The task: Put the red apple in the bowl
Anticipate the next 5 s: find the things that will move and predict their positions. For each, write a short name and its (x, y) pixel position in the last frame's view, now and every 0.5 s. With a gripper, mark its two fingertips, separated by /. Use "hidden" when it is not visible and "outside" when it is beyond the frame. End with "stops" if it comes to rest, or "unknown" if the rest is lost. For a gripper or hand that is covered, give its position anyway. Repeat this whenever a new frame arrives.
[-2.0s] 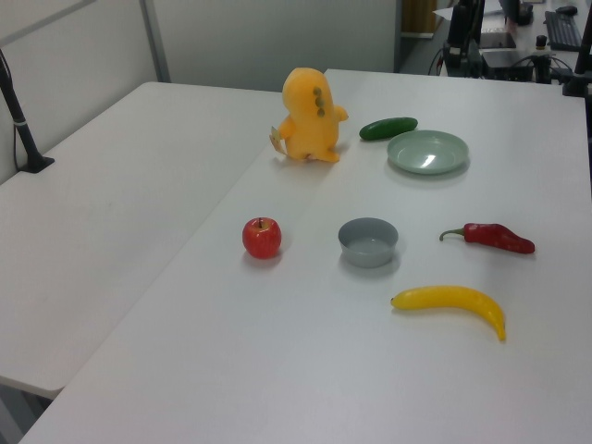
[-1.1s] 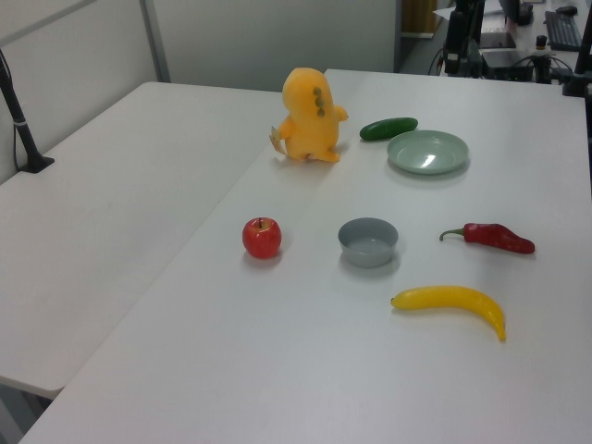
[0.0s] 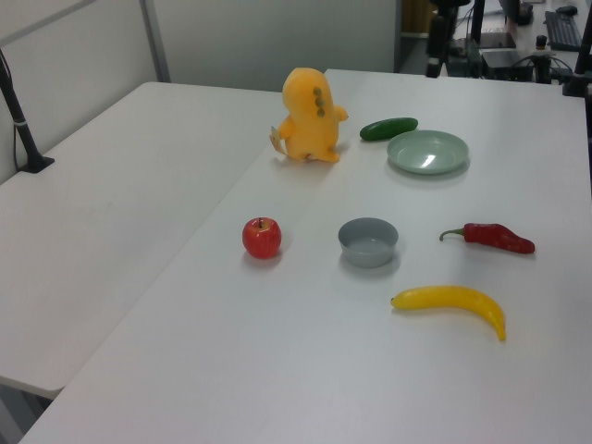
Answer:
gripper: (439, 63)/(430, 78) (377, 79)/(363, 92) (333, 118)/(317, 131) (297, 149)/(278, 164) (286, 175)/(266, 192) (280, 199)/(262, 220) (277, 210)/(260, 232) (272, 217)/(257, 241) (271, 217)/(256, 242) (268, 219)/(255, 245) (265, 223)/(254, 245)

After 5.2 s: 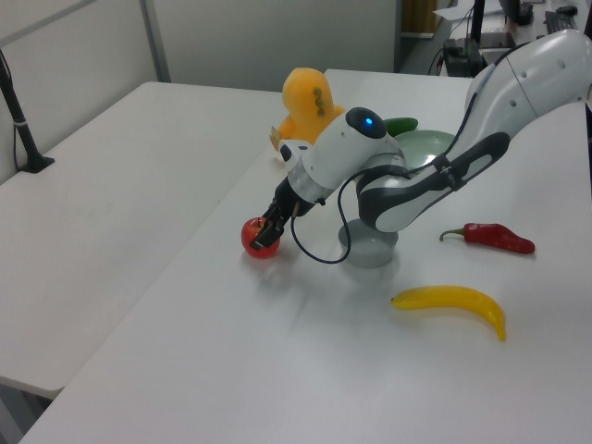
red apple: (261, 238) (260, 209) (281, 159) (330, 120) (390, 115) (414, 148) (402, 178) (380, 205) (367, 224) (368, 234) (368, 239)
gripper: (264, 223)/(255, 245) (260, 192)/(249, 213) (282, 144)/(269, 165) (332, 105)/(317, 124) (391, 98)/(387, 116) (415, 136)/(416, 156) (400, 166)/(401, 187) (375, 190)/(372, 211) (364, 213)/(362, 234) (363, 213)/(360, 235) (362, 194)/(358, 219)

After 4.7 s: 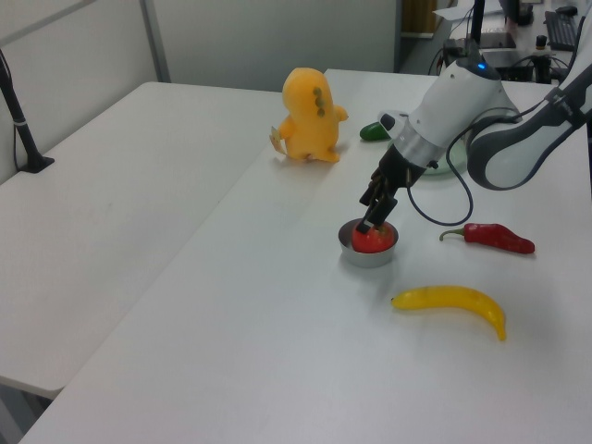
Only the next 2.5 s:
gripper: (363, 205)/(359, 230) (369, 182)/(363, 206) (406, 123)/(396, 144) (445, 70)/(430, 86) (459, 60)/(448, 72) (450, 61)/(441, 74)

